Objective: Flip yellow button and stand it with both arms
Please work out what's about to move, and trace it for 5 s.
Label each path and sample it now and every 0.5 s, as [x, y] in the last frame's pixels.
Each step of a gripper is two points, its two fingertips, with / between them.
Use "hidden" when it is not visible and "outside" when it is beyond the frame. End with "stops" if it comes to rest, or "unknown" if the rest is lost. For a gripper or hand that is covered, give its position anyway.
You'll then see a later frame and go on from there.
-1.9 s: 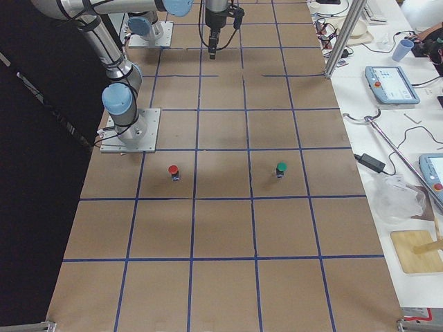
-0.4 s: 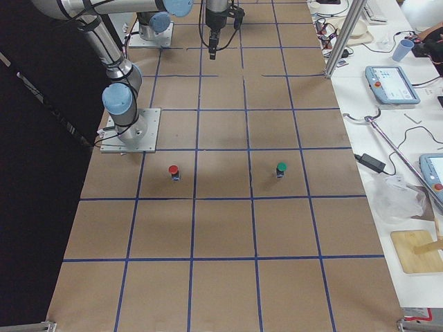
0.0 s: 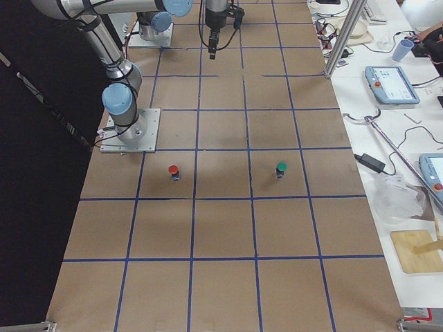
robot's left gripper: outside outside/[219, 3] outside/[216, 5] [221, 1]/[216, 7] [219, 4]/[214, 9] [218, 5]/[215, 9] [222, 5]/[219, 7] [226, 2]/[224, 4] [230, 2]/[228, 2] [223, 2]/outside outside
robot's right gripper: [216, 45]/[212, 59] [215, 45]/[212, 59] [215, 45]/[212, 59] [215, 45]/[212, 59] [215, 45]/[212, 59] [215, 45]/[212, 59] [215, 45]/[211, 59] [214, 44]/[211, 58] [218, 41]/[209, 57] [229, 27]/[212, 40] [234, 15]/[214, 23]

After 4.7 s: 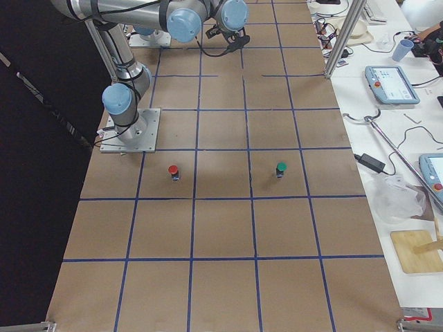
robot's right gripper: [232, 21]/[213, 32] [233, 13]/[212, 19] [236, 6]/[214, 9] [237, 0]/[215, 1] outside outside outside outside outside outside [227, 1]/[217, 3]

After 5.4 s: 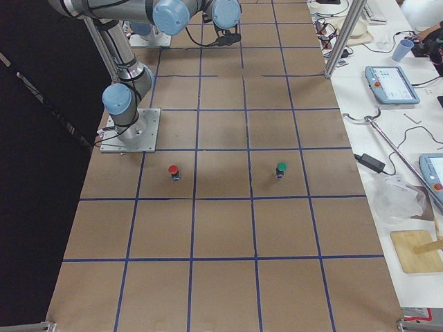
yellow push button: hidden [204, 65] [215, 97] [225, 131] [231, 166] [231, 172] stops
robot's right gripper: [225, 19]/[215, 22] [215, 53]/[208, 60] [223, 93]/[221, 101] [232, 131]/[233, 139] [235, 159]/[236, 167] [235, 164]/[236, 172] [234, 160]/[235, 168] [233, 160]/[235, 168] [231, 162]/[232, 170] [230, 162]/[232, 172] [229, 158]/[232, 172]

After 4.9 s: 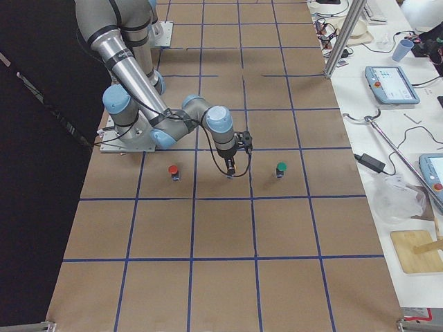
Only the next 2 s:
robot's right gripper: [230, 159]/[232, 173] [226, 144]/[227, 163] [226, 102]/[226, 120] [219, 53]/[217, 68] [214, 40]/[212, 53]

